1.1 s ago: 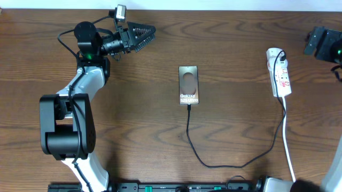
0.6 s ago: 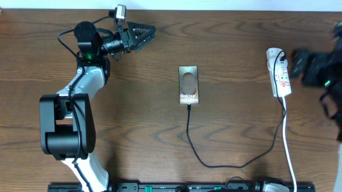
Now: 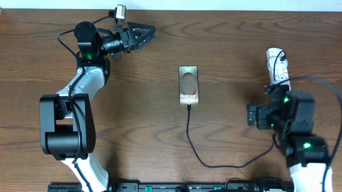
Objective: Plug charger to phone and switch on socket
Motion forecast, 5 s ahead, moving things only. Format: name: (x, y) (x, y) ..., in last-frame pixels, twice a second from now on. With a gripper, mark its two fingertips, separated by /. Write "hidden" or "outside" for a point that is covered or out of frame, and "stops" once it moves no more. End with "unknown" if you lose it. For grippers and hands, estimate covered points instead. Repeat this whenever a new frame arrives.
robot's left gripper: (153, 34)/(154, 29) (153, 34)/(154, 29) (153, 34)/(154, 29) (153, 34)/(154, 29) (153, 34)/(154, 29) (153, 34)/(154, 29) (151, 29)/(153, 25) (115, 50)/(135, 42) (102, 81)/(126, 79) (105, 111)/(127, 110) (90, 112)/(116, 109)
robot's right gripper: (247, 105)/(276, 103) (230, 119)/(254, 113) (226, 122)/(250, 114) (231, 116)/(258, 106) stops

